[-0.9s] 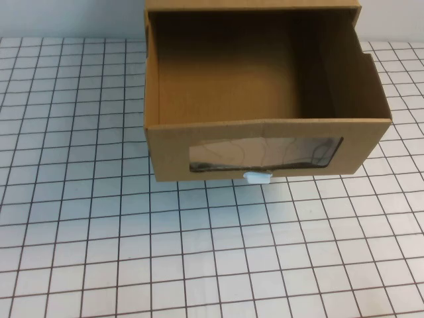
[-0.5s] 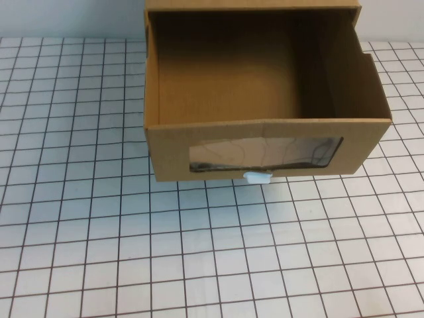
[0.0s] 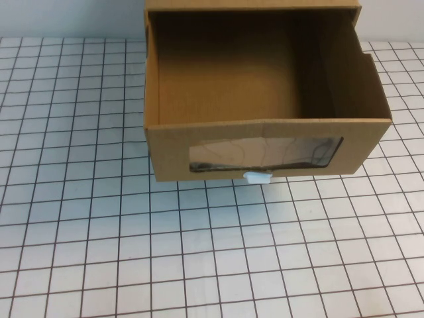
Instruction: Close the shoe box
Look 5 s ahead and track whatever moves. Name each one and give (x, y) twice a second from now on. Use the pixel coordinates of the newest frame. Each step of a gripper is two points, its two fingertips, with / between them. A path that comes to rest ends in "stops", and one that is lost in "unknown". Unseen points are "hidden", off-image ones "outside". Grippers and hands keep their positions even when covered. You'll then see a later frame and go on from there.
brown cardboard shoe box drawer with window: (258, 95) (258, 95) (258, 95) (258, 95) (258, 95) (258, 95) (258, 95) (258, 90) (257, 71) (254, 60) (253, 54)
robot's left gripper: outside outside outside outside outside outside outside outside (204, 2)/(204, 2) stops
robot's right gripper: outside outside outside outside outside (389, 56)/(389, 56) (276, 191)/(276, 191) (268, 206)/(268, 206) (233, 152)/(233, 152) (223, 122)/(223, 122) (240, 103)/(240, 103)

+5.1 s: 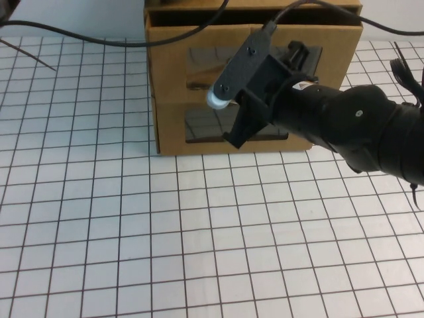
robot's left gripper: (205, 2)/(205, 2) (205, 2)/(205, 2) (206, 4)/(206, 4) outside outside outside (7, 299)/(7, 299) (6, 299)/(6, 299) outside outside outside
robot's right gripper: (245, 90)/(245, 90) (233, 62)/(233, 62) (237, 58)/(237, 58) outside outside outside outside stops

